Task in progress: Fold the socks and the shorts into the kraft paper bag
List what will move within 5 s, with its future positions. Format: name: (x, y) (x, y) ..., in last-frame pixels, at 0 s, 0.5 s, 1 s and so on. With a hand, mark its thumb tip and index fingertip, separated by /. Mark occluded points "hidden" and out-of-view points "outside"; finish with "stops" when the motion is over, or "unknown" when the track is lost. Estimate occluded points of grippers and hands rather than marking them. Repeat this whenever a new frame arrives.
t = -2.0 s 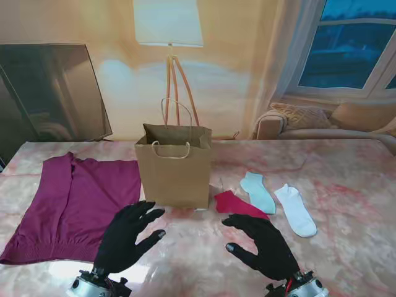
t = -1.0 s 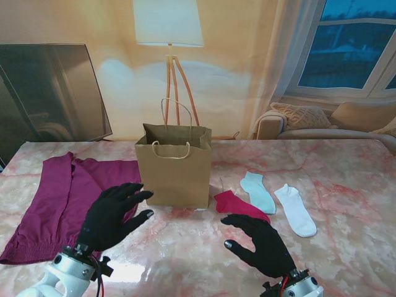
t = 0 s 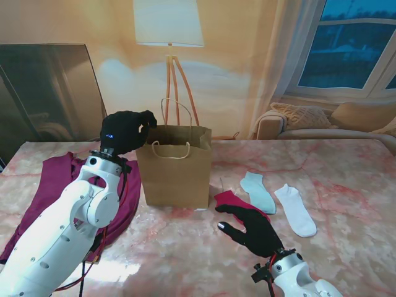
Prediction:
left robot hand: (147, 127)/(155, 126) (156, 131)/(164, 129) (159, 134)/(164, 133) (165, 145)/(169, 140) (169, 153)/(170, 134) (170, 153)/(168, 127) (170, 144)/(167, 119) (156, 142)/(151, 115) (143, 173)/(136, 144) (142, 203)/(136, 176) (152, 217)/(147, 190)
right robot hand: (218, 225)/(215, 209) (220, 225)/(217, 209) (219, 225)/(217, 210) (220, 225)/(217, 210) (221, 225)/(218, 211) (222, 223)/(220, 210) (224, 222)/(222, 210) (226, 221)/(224, 208) (226, 222)/(224, 209) (225, 200)/(224, 189) (228, 193)/(218, 183)

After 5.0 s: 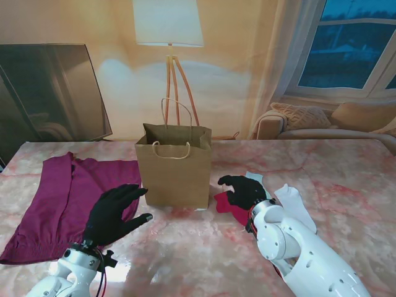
left robot hand: (152, 217)/(147, 190) (152, 221)/(148, 194) (148, 222)/(145, 196) (147, 221)/(143, 196) (147, 221)/(143, 197) (147, 221)/(143, 197) stops
right robot hand: (228, 193)/(218, 183) (225, 197)/(215, 182) (226, 199)/(217, 183) (224, 199)/(218, 190) (226, 197)/(223, 190) (227, 191)/(224, 185) (237, 194)/(233, 189) (249, 212)/(246, 208) (253, 226)/(256, 218) (248, 212)/(238, 205) (239, 213)/(222, 201)

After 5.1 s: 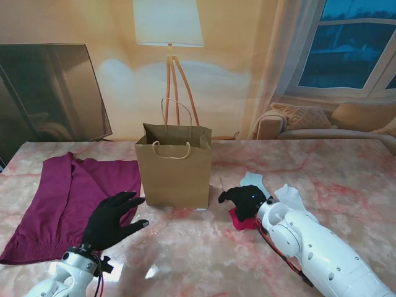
red sock: (246, 217) (248, 218) (249, 220) (247, 217) (241, 204) (231, 166) (220, 124) (191, 117) (179, 122) hidden hidden
right robot hand: (237, 213)/(220, 201) (243, 218)/(226, 203) (244, 219)/(229, 203) (243, 214)/(237, 212) (239, 200)/(233, 199) (233, 161)/(227, 158) (225, 118)/(218, 114) (196, 112)/(190, 107) (183, 118)/(178, 113) (184, 123)/(181, 114) (185, 128)/(184, 116)

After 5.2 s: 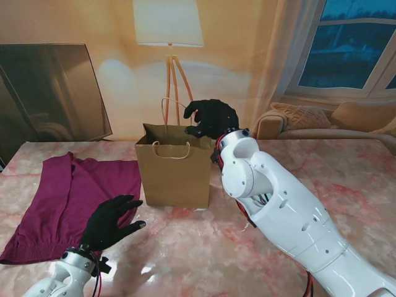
light blue sock: (258, 193) (258, 193) (258, 193) (258, 193) (258, 194) (257, 196) (256, 199) (256, 201) (255, 202) (258, 205) (260, 209)
left robot hand: (145, 224)/(142, 202) (149, 224)/(146, 202) (152, 224)/(149, 203) (151, 225)/(149, 203) (150, 225)/(148, 204) (150, 226)/(148, 206) (150, 226)/(149, 207) (150, 226)/(149, 208) (151, 227)/(150, 208) stops
right robot hand: (186, 130)/(185, 117) (225, 133)/(223, 124) (240, 159)/(235, 154) (241, 175)/(237, 167) (243, 180)/(241, 168) (245, 182)/(244, 173) (248, 184)/(246, 178) (249, 186)/(246, 181) (250, 186)/(246, 180) (259, 192)/(254, 187) (264, 210)/(262, 204)

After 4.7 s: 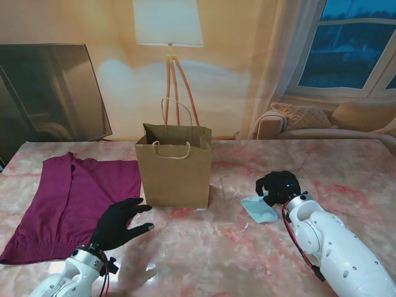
light blue sock: (260, 208) (261, 211) (261, 211) (262, 212) (265, 214) (246, 187) (232, 144) (201, 110) (179, 123) (175, 133) hidden
left robot hand: (153, 226)/(152, 207) (154, 226)/(153, 207) (155, 227)/(153, 207) (153, 227)/(152, 208) (153, 228)/(152, 208) (151, 228)/(149, 208) (148, 230)/(146, 210) (150, 230)/(149, 210) (147, 230)/(145, 210) stops
right robot hand: (265, 199)/(260, 194) (264, 218)/(264, 211) (260, 204)/(252, 199) (259, 217)/(243, 200) (260, 216)/(252, 212) (243, 186)/(236, 182) (231, 141)/(226, 137) (203, 108)/(199, 103) (179, 121)/(174, 116) (174, 132)/(171, 124) (188, 131)/(186, 116)

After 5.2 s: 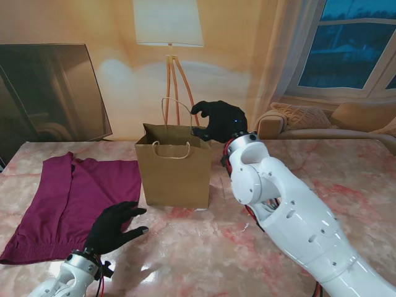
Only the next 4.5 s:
white sock: hidden hidden (296, 210) (296, 211) (297, 212) (299, 213) (300, 215) (301, 223) (303, 227) (303, 228)
right robot hand: (192, 131)/(192, 113) (232, 155)/(230, 142) (273, 182)/(271, 173) (279, 195)/(273, 181) (283, 200)/(277, 187) (286, 198)/(282, 192) (293, 205)/(288, 199) (292, 221)/(292, 215) (288, 223)/(295, 218) (296, 221)/(294, 211)

